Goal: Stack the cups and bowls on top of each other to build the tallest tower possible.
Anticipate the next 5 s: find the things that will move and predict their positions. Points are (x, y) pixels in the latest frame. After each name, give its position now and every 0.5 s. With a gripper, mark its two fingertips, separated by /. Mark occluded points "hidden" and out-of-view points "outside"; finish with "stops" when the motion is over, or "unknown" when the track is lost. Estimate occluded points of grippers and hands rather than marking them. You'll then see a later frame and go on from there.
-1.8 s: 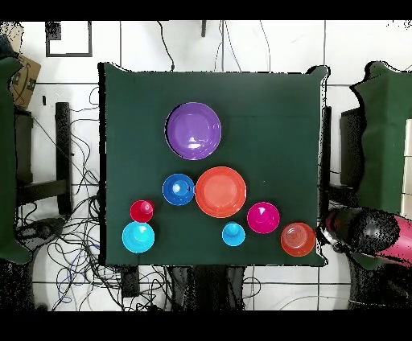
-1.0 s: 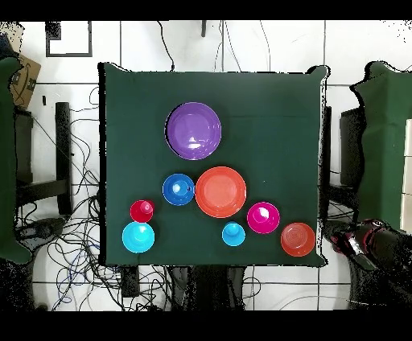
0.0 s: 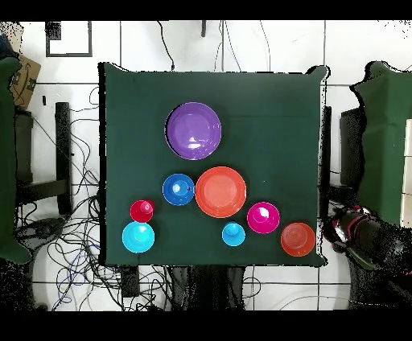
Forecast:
gripper: (329, 218)/(340, 210) (317, 200)/(328, 191) (306, 198)/(317, 189) (296, 201)/(306, 193) (290, 200)/(300, 192) (285, 200)/(296, 192) (274, 196)/(284, 189) (266, 196)/(277, 189) (262, 202)/(273, 196) (259, 208)/(269, 201) (261, 209)/(272, 203)

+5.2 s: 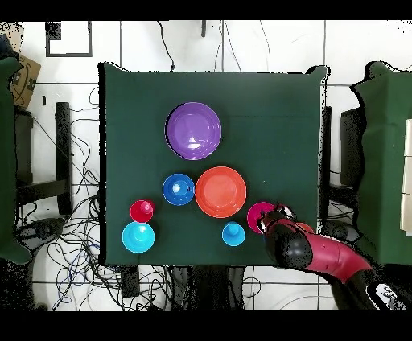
pink cup: (263, 217) (263, 217) (263, 217) (263, 217) (263, 217) (263, 217) (263, 217) (264, 215) (265, 212) (279, 213) (295, 212)
gripper: (266, 210)/(276, 204) (268, 210)/(278, 203) (267, 209)/(277, 202) (269, 210)/(279, 203) (271, 211)/(281, 204) (266, 208)/(276, 201) (269, 205)/(274, 202) (273, 203)/(273, 203) (278, 202)/(279, 202) (305, 208)/(305, 208) (318, 202)/(318, 202)

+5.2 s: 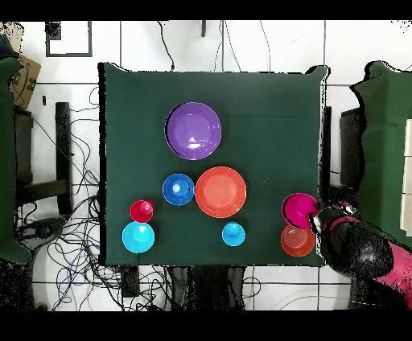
pink cup: (300, 210) (300, 197) (301, 184) (285, 178) (261, 171) (249, 164) (247, 160) (239, 162) (227, 161) (223, 154) (223, 147)
gripper: (318, 204)/(318, 204) (322, 189)/(322, 189) (323, 177)/(323, 177) (307, 170)/(307, 170) (279, 162)/(279, 162) (267, 156)/(267, 156) (272, 156)/(272, 156) (260, 157)/(260, 157) (244, 157)/(244, 157) (244, 150)/(244, 150) (242, 144)/(242, 144)

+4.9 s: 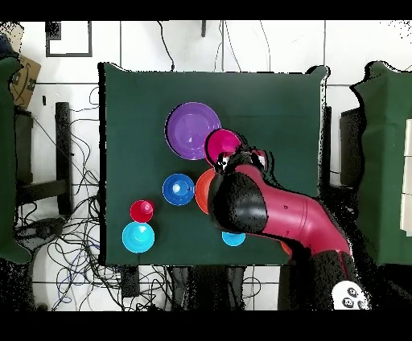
pink cup: (223, 147) (220, 145) (214, 144) (215, 142) (215, 140) (205, 136) (203, 137) (205, 141) (186, 154) (184, 163) (189, 165)
gripper: (243, 145)/(243, 145) (239, 144)/(239, 144) (231, 143)/(231, 143) (234, 142)/(234, 142) (235, 139)/(235, 139) (222, 133)/(222, 133) (228, 135)/(228, 135) (229, 138)/(229, 138) (205, 150)/(205, 150) (202, 157)/(202, 157) (208, 161)/(208, 161)

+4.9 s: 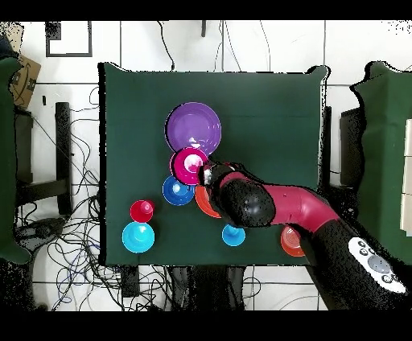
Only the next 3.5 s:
pink cup: (190, 166) (185, 160) (185, 154) (191, 153) (201, 152) (196, 162) (197, 165) (204, 163)
purple bowl: (193, 131) (193, 131) (193, 131) (193, 131) (193, 132) (189, 154) (188, 159) (198, 165)
gripper: (208, 161)/(208, 161) (204, 155)/(204, 155) (203, 149)/(203, 149) (209, 147)/(209, 147) (219, 151)/(219, 151) (214, 156)/(214, 156) (210, 159)/(210, 159) (219, 159)/(219, 159)

